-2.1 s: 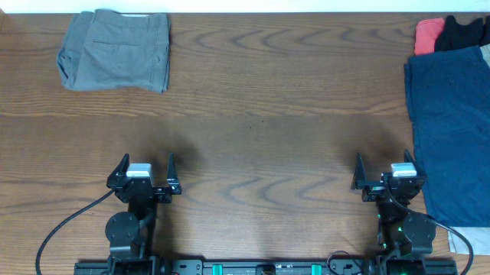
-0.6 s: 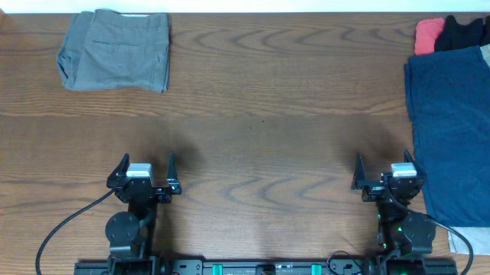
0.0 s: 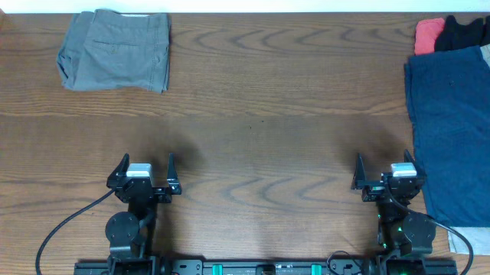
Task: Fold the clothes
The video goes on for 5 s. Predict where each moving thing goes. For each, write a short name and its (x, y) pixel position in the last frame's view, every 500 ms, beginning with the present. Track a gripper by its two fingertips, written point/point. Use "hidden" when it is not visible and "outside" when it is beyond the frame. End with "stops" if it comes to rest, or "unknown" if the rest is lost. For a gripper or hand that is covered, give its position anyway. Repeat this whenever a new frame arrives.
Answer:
navy blue shorts: (455, 136) (455, 136) (455, 136) (455, 136) (455, 136) (455, 136) (455, 136) (455, 136) (457, 135) (448, 137) (382, 135)
robot's right gripper: (360, 154)/(403, 151) (336, 161)/(370, 147) (344, 186)/(354, 155) (366, 88)/(400, 84) (384, 40)/(429, 46) (396, 82)/(434, 77) (409, 92)/(430, 87) (421, 90)/(421, 90) (434, 80)/(434, 80) (443, 59)/(443, 59) (303, 67)/(303, 67)

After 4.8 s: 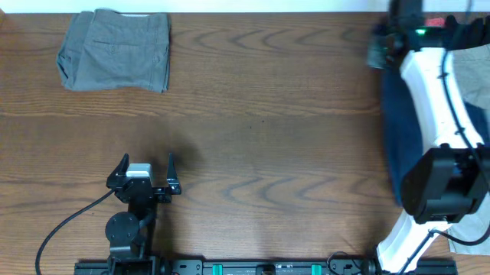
navy blue shorts: (433, 134) (323, 136) (277, 150) (277, 150) (277, 150) (276, 149) (278, 143) (281, 135) stops
robot's right gripper: (379, 56)/(379, 56) (241, 115)/(241, 115) (213, 163)/(240, 150) (311, 116)/(351, 115) (350, 137)/(384, 150) (341, 154)/(365, 162) (348, 132)/(348, 132) (352, 123)/(355, 124) (349, 103)/(383, 112) (426, 81)/(469, 93) (443, 85)/(486, 100)

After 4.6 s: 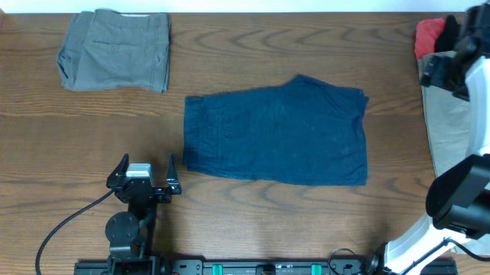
navy blue shorts: (282, 134) (282, 134) (282, 134) (282, 134) (282, 134) (282, 134) (282, 134) (281, 134) (268, 135) (237, 139) (229, 143)
robot's left gripper: (129, 155)/(170, 155) (131, 155)/(172, 155) (169, 148)/(201, 163) (161, 127)/(197, 132) (173, 121)/(204, 118) (175, 137)/(202, 131) (183, 144)/(206, 137) (193, 146)/(201, 143) (189, 151)/(189, 151) (157, 135)/(158, 135) (182, 121)/(183, 121)

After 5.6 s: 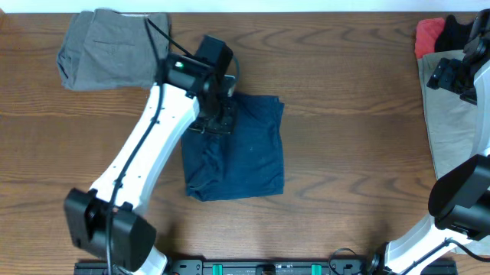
navy blue shorts: (233, 146) (234, 147) (240, 150) (243, 150) (243, 150) (243, 150) (243, 150) (246, 153) stops
robot's left gripper: (222, 131)/(223, 131) (238, 132)/(239, 132) (253, 141)/(254, 142) (252, 151)/(264, 154) (258, 152)/(262, 153) (275, 174)/(276, 174) (269, 168)/(269, 168) (275, 178)/(275, 178) (282, 156)/(283, 156) (280, 112)/(281, 113) (269, 116)/(273, 117)

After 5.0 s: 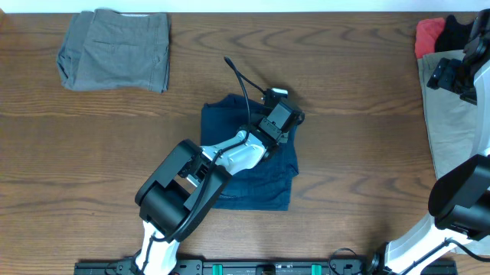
navy blue shorts: (248, 155) (248, 155) (248, 155) (248, 155) (248, 155) (241, 145) (213, 108) (175, 58) (168, 50) (159, 47) (151, 48)
robot's left gripper: (269, 116)/(273, 117) (253, 95)/(285, 100) (167, 125)/(209, 124) (179, 152)/(212, 148) (198, 164)/(220, 161) (209, 157)/(210, 156) (179, 89)/(180, 89) (149, 52)/(150, 52) (144, 40)/(145, 40) (133, 34)/(134, 34) (124, 40)/(125, 40)

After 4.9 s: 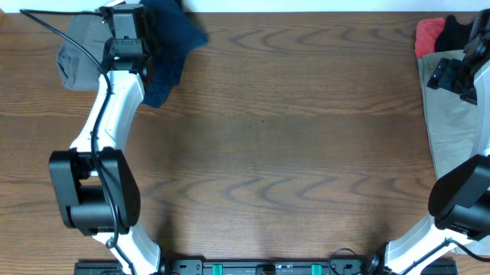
navy blue shorts: (152, 48) (145, 50) (138, 52) (133, 55) stops
robot's left gripper: (128, 39)/(129, 39) (112, 41)/(112, 41) (87, 56)/(107, 42) (68, 48)/(103, 30) (117, 69)/(150, 53) (120, 127)/(158, 111) (130, 192)/(168, 175) (129, 189)/(168, 173) (135, 165)/(172, 161) (134, 157)/(171, 154) (125, 158)/(163, 151)

